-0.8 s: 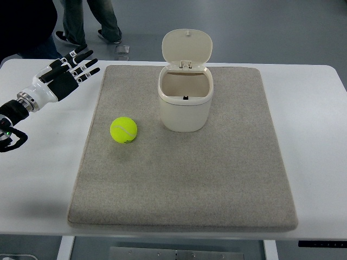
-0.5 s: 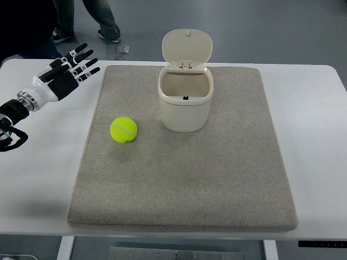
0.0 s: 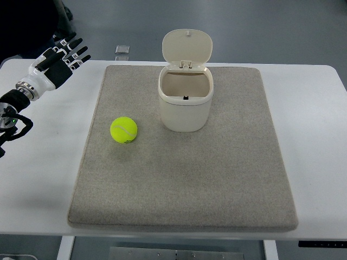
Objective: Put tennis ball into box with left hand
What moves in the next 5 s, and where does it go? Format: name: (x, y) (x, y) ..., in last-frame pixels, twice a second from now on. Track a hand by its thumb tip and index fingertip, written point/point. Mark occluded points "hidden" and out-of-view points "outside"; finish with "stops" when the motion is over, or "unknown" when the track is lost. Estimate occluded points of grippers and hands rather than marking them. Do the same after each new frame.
yellow tennis ball: (124, 130) (124, 130) (124, 130) (124, 130) (124, 130) (124, 130) (124, 129) (123, 122) (128, 95) (147, 78) (174, 80)
black and white robot hand: (63, 54)/(75, 34) (76, 70)/(89, 45) (86, 84)/(85, 57) (95, 111)/(104, 74) (105, 131)/(129, 93) (115, 143)/(143, 111) (123, 147)/(146, 127) (124, 138)/(140, 125) (129, 113)/(146, 100) (147, 97)/(165, 85) (171, 96)/(195, 80)

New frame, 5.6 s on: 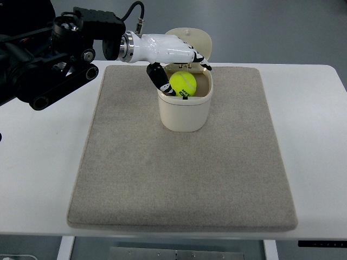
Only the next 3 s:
yellow tennis ball: (183, 84) (191, 99) stops
black and white robot hand: (175, 95)/(211, 69) (144, 97)/(187, 66) (111, 83)/(141, 39) (101, 57)/(111, 16) (95, 54)/(109, 19) (89, 51)/(108, 23) (86, 50)/(107, 25)

